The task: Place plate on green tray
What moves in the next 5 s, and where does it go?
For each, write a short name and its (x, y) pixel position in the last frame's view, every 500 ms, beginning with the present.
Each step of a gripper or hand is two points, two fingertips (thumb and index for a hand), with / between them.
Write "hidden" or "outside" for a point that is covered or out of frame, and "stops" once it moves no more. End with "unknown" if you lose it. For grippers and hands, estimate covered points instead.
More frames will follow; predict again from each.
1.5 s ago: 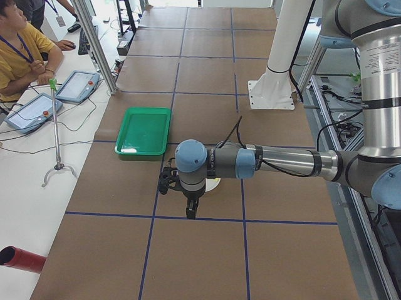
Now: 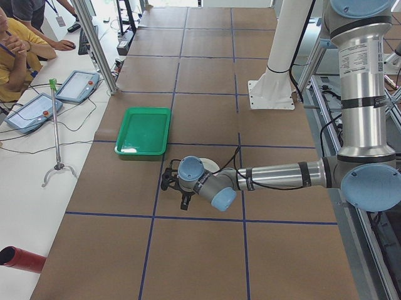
white plate with yellow utensil: (204, 175) (204, 175) (204, 175) (204, 175) (194, 157) (183, 140) (171, 127) (151, 127) (144, 128) stops
black robot gripper: (184, 209)/(186, 204) (188, 206)/(189, 201) (191, 203)/(193, 198) (193, 199)/(194, 194) (182, 177)/(183, 173) (170, 155)/(171, 151) (157, 137)/(158, 134) (137, 130)/(138, 127) (134, 133)/(134, 129) (140, 141)/(140, 136) (151, 158)/(151, 152)
hand of person in yellow shirt on the left: (21, 41)/(26, 48) (20, 40)/(25, 47) (20, 39)/(25, 46) (20, 39)/(26, 47) (22, 40)/(29, 43) (23, 41)/(32, 40) (23, 41)/(32, 38) (18, 37)/(25, 39) stops

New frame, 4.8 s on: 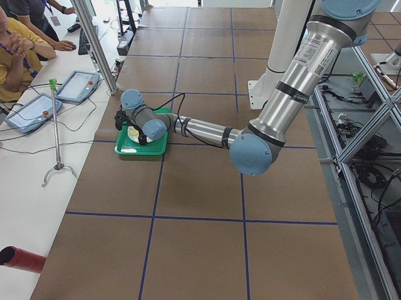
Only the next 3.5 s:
black robot gripper: (143, 145)/(143, 139) (161, 173)/(162, 168) (180, 202)/(180, 196) (198, 230)/(199, 225) (197, 229)/(198, 224) stops
hand of person in yellow shirt on the left: (17, 35)/(24, 40) (18, 37)/(24, 42) (18, 40)/(25, 45) (19, 42)/(25, 47) (18, 39)/(25, 44) (17, 40)/(23, 41) (17, 43)/(25, 41) (24, 41)/(33, 46)
hand of person in yellow shirt on the right: (19, 37)/(9, 44) (19, 39)/(10, 44) (19, 40)/(11, 44) (19, 41)/(12, 44) (19, 40)/(13, 43) (21, 39)/(16, 45) (24, 38)/(19, 46) (27, 40)/(22, 46)

